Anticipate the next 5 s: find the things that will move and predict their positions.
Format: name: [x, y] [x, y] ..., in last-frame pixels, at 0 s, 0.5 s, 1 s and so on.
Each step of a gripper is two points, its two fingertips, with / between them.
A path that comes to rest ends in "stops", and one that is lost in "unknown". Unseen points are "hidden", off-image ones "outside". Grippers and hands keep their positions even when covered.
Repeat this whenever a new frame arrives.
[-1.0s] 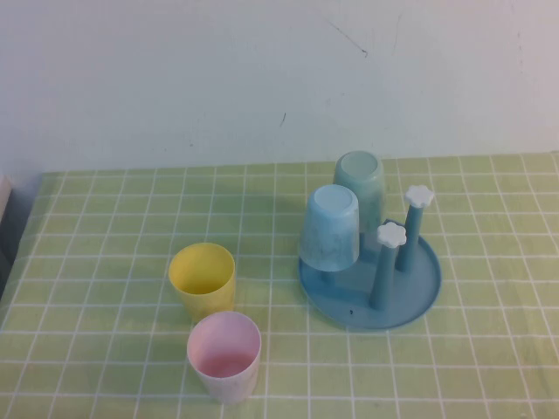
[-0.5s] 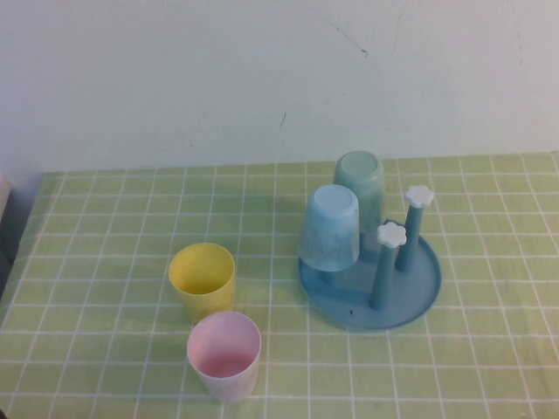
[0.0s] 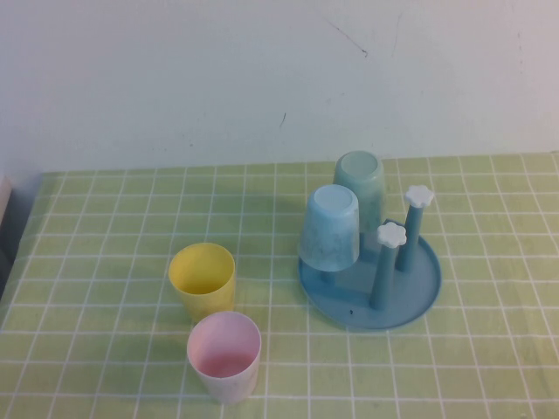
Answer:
light blue cup: [330, 228] [330, 228] [330, 228] [330, 228] [330, 228] [330, 228] [330, 228] [338, 230] [347, 233] [348, 221] [350, 188]
robot's left gripper: outside outside [90, 159]/[92, 161] [224, 169]/[258, 217] [274, 199]/[303, 244] [288, 183]/[313, 223] [305, 196]/[329, 230] [339, 198]/[362, 234] [346, 202]/[368, 235] [350, 204]/[372, 237] [347, 168]/[369, 207]

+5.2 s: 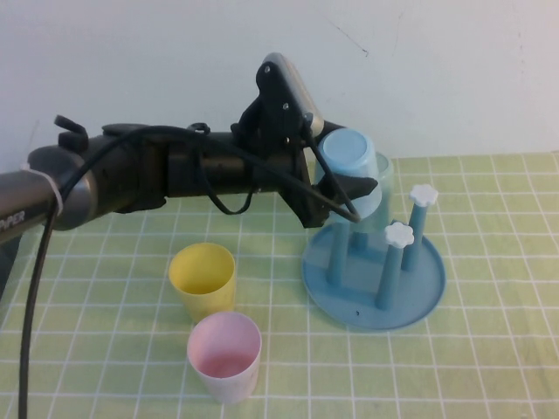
light blue cup: [350, 175] [396, 160] [447, 180] [470, 266] [464, 265] [475, 255] [485, 244] [494, 237] [501, 244] [526, 254] [549, 260]
robot's left gripper: [348, 137]/[372, 179] [358, 60]/[394, 95] [448, 158]/[476, 151] [465, 267]/[494, 243] [445, 246]/[476, 219] [453, 204]/[485, 171] [473, 222]/[507, 188] [479, 227]/[513, 191] [474, 224]/[515, 196] [403, 182]/[429, 165] [359, 194]/[359, 194]
robot's right gripper: outside outside outside outside [556, 285]/outside [528, 271]/[557, 207] [513, 259]/[526, 222] [524, 226]/[528, 218] [524, 225]/[526, 221] outside outside

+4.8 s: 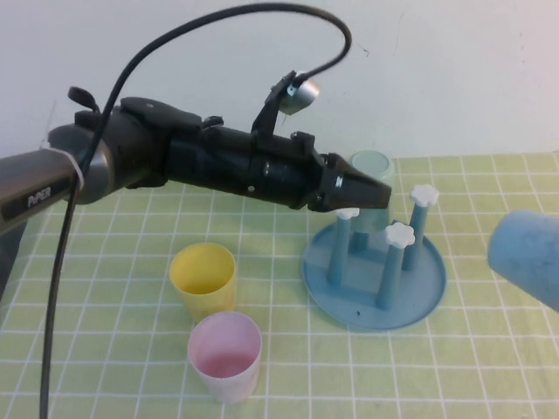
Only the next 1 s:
light blue cup: [542, 260] [557, 260] [535, 302]
robot's left gripper: [384, 200]/[385, 200] [343, 136]/[343, 137] [240, 135]/[240, 135]

